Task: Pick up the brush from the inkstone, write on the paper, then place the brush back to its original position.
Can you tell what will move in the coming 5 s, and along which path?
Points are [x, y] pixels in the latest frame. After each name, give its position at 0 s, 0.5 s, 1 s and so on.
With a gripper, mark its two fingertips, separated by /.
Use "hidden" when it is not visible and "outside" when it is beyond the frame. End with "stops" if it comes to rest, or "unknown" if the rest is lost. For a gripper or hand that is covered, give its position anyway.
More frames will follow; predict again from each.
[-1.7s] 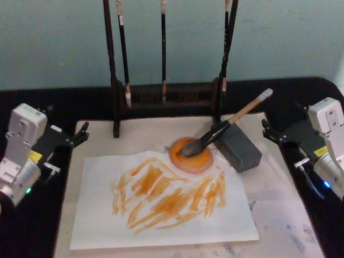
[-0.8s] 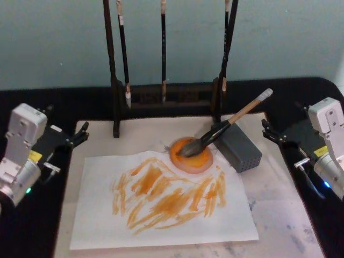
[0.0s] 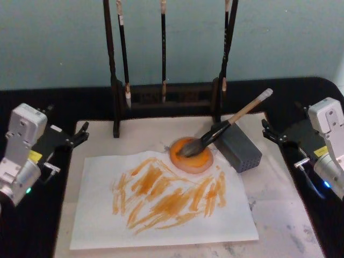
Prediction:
robot's right gripper: [269, 132]/[300, 116] [269, 132]/[300, 116] [269, 131]/[300, 115] [260, 129]/[290, 120] [253, 119]/[276, 123] [244, 110]/[262, 122] [239, 104]/[255, 118] [236, 102]/[252, 116] [235, 103]/[251, 117] [237, 105]/[248, 114] [242, 108]/[245, 111]

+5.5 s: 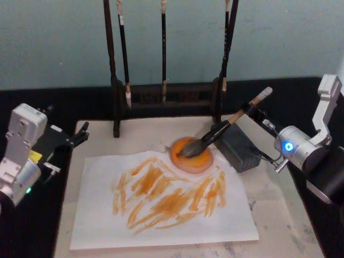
large wooden-handled brush: [223, 125] [222, 118] [226, 111] [233, 115] [237, 128] [238, 143] [236, 153] [234, 163] [228, 170] [222, 181] [215, 190]
robot's right gripper: [242, 109]/[245, 111] [240, 99]/[243, 101] [237, 89]/[241, 89] [238, 96]/[244, 93] [237, 115]/[242, 111] [235, 138]/[240, 132] [232, 150]/[237, 144] [225, 156]/[230, 150] [219, 164]/[223, 158] [211, 177]/[215, 170] [202, 190]/[206, 183]

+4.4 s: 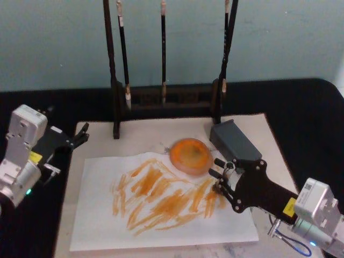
large wooden-handled brush: [223, 179] [216, 188] [210, 198] [208, 193] [213, 167] [221, 139] [222, 128] [223, 118] [224, 113] [223, 117] [223, 120]
robot's right gripper: [213, 174]/[217, 167] [204, 186]/[208, 179] [196, 195]/[200, 188] [193, 192]/[197, 185] [204, 158]/[209, 152] [226, 111]/[231, 108] [238, 94]/[242, 93] [243, 87]/[246, 88] [240, 93]/[242, 95] [241, 97]/[243, 99] [242, 99]/[244, 102]

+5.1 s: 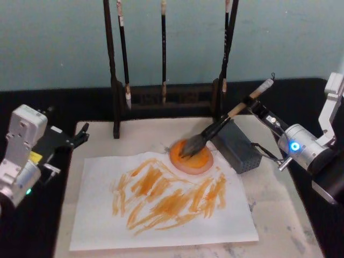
robot's right gripper: [242, 100]/[245, 102] [241, 102]/[244, 105] [242, 105]/[244, 108] [243, 106]/[245, 108] [239, 103]/[246, 110] [237, 100]/[249, 114] [238, 101]/[250, 115] [247, 116]/[261, 128] [241, 125]/[268, 122] [232, 132]/[262, 124] [231, 133]/[262, 123]

